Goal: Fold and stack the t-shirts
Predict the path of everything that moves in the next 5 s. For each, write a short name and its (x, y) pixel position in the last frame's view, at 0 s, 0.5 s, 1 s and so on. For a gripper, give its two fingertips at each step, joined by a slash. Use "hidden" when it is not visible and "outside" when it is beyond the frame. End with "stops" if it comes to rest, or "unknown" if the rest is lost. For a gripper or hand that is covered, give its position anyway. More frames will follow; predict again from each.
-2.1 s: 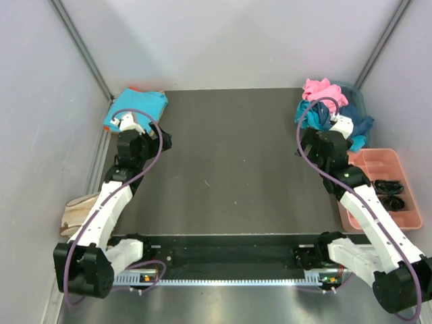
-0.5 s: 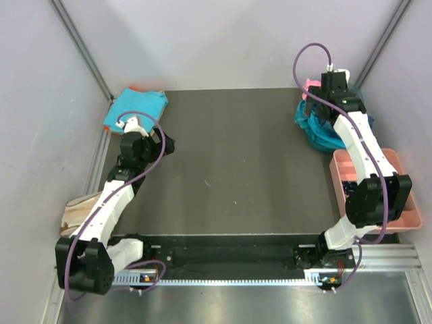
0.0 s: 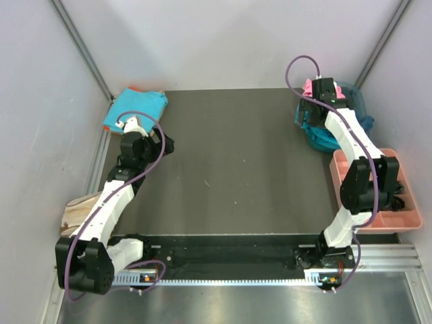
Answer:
teal t-shirt: (325, 127) (325, 127) (322, 123) (316, 114) (320, 101) (323, 83) (300, 69) (237, 96) (234, 128) (231, 158) (231, 158)
robot's left gripper: (154, 149)/(172, 141) (153, 150)/(171, 141) (152, 150)/(171, 141) (152, 150)/(171, 141) (152, 150)/(171, 141) (153, 150)/(171, 141) (153, 152)/(171, 142) (152, 152)/(170, 142) (153, 154)/(171, 145) (169, 160)/(187, 153) (175, 169)/(190, 162)
robot's right gripper: (304, 124)/(326, 127) (301, 129)/(321, 131) (313, 128)/(313, 128) (321, 99)/(321, 99) (338, 51)/(338, 51) (345, 16)/(345, 16) outside (243, 35)/(243, 35) (265, 137)/(265, 137) (276, 162)/(276, 162) (279, 163)/(279, 163)

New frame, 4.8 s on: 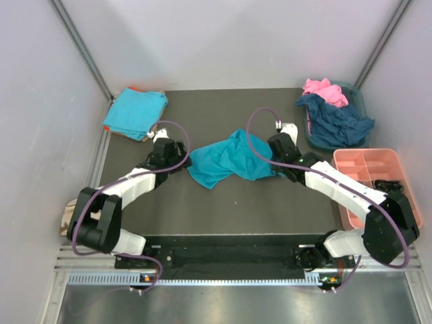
teal t-shirt: (231, 158) (231, 158) (232, 158) (232, 158) (228, 154) (225, 156) (224, 168) (222, 171) stops
robot's left gripper: (174, 166)/(190, 160) (176, 167)/(190, 161) (190, 162)/(192, 161) (188, 157)/(188, 157) (171, 133)/(171, 133) (155, 132)/(155, 132) (158, 149)/(158, 149) (165, 153)/(165, 153) stops
robot's right gripper: (279, 162)/(279, 162) (279, 163)/(279, 163) (280, 164)/(280, 164) (282, 162)/(282, 162) (287, 157)/(287, 157) (292, 158)/(292, 158) (282, 164)/(301, 165) (256, 160)/(276, 158) (235, 178)/(252, 173) (217, 186)/(232, 179) (216, 186)/(231, 179)

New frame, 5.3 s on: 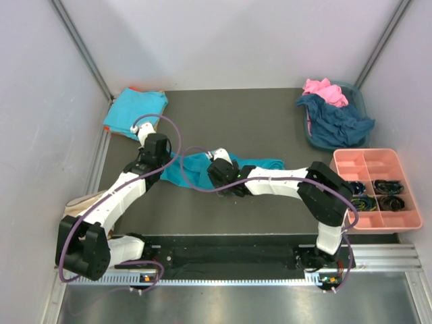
teal t-shirt: (221, 172) (221, 171) (220, 171) (221, 172) (221, 171) (221, 171) (221, 171) (221, 171) (221, 172) (222, 173) (231, 168)
robot's right gripper: (222, 189)/(235, 181) (233, 184)/(233, 184) (266, 154)/(266, 154) (272, 159)/(274, 158) (262, 157)/(280, 157) (257, 177)/(274, 176) (257, 183)/(270, 183) (260, 179)/(267, 180) (264, 179)/(264, 179) (282, 162)/(282, 162) (310, 144)/(310, 144)

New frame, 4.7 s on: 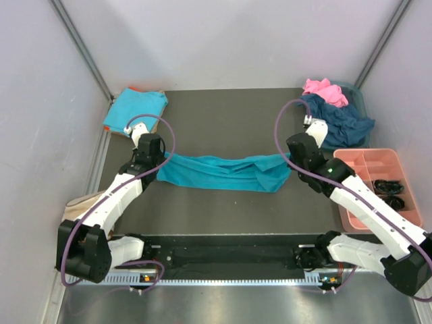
teal t-shirt: (224, 173) (235, 166) (233, 171) (230, 176) (226, 180) (225, 181) (225, 181) (225, 181) (225, 181) (225, 181) (229, 171)
robot's left gripper: (158, 156)/(158, 156) (156, 156)/(156, 156) (160, 167)/(160, 167) (166, 196)/(172, 191) (157, 178)/(169, 167) (168, 174)/(173, 170) (178, 178)/(186, 174) (178, 176)/(186, 173) (181, 176)/(186, 174) (182, 177)/(182, 177) (181, 145)/(181, 145)
robot's right gripper: (297, 156)/(297, 156) (320, 135)/(320, 135) (316, 148)/(316, 148) (305, 172)/(305, 172) (302, 175)/(302, 175) (299, 173)/(299, 173) (298, 174)/(298, 174) (297, 175)/(297, 175) (296, 174)/(296, 174) (296, 175)/(296, 175) (298, 161)/(298, 161)

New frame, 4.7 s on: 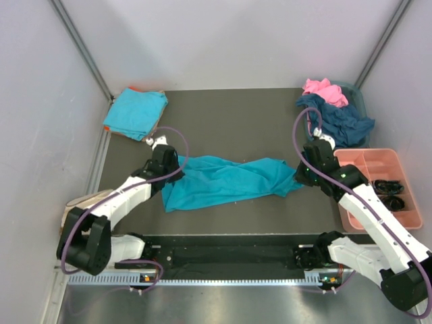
teal t-shirt: (225, 181) (233, 162) (239, 146) (238, 151) (232, 158) (236, 125) (241, 102) (233, 132) (228, 153) stops
robot's left gripper: (182, 172)/(182, 172) (174, 129)/(174, 129) (144, 113)/(144, 113) (139, 115)/(139, 115) (125, 114)/(125, 114) (176, 82)/(176, 82) (140, 52)/(140, 52) (164, 181)/(164, 181) (161, 181)/(161, 181) (154, 181)/(154, 181) (158, 184)/(158, 184)
robot's right gripper: (297, 175)/(297, 175) (302, 140)/(302, 140) (337, 116)/(337, 116) (339, 121)/(339, 121) (340, 120)/(340, 120) (294, 63)/(294, 63) (350, 38)/(350, 38) (286, 182)/(286, 182) (289, 190)/(289, 190) (297, 190)/(297, 190) (300, 193)/(300, 193)

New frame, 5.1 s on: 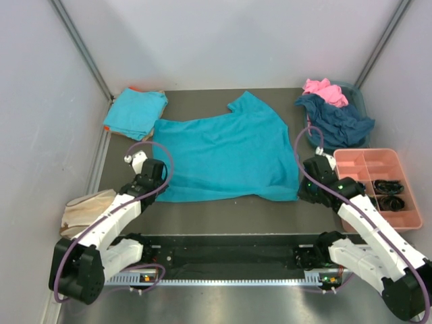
teal t-shirt: (228, 153) (229, 155) (229, 155) (229, 155) (229, 155) (229, 155) (229, 155) (228, 156) (227, 157) (224, 161) (220, 165)
robot's left gripper: (159, 185)/(159, 185) (151, 185)/(168, 175) (148, 166)/(165, 157) (154, 174)/(167, 168) (155, 192)/(165, 186) (157, 194)/(166, 189) (162, 192)/(163, 191) (162, 189)/(162, 189) (169, 200)/(169, 200) (151, 208)/(151, 208) (140, 222)/(153, 210)
robot's right gripper: (299, 194)/(299, 194) (285, 183)/(304, 190) (271, 177)/(289, 180) (265, 180)/(282, 182) (262, 180)/(280, 182) (262, 181)/(280, 182) (262, 181)/(280, 182) (261, 180)/(279, 181) (259, 180)/(276, 181) (255, 179)/(272, 180) (252, 177)/(268, 178)

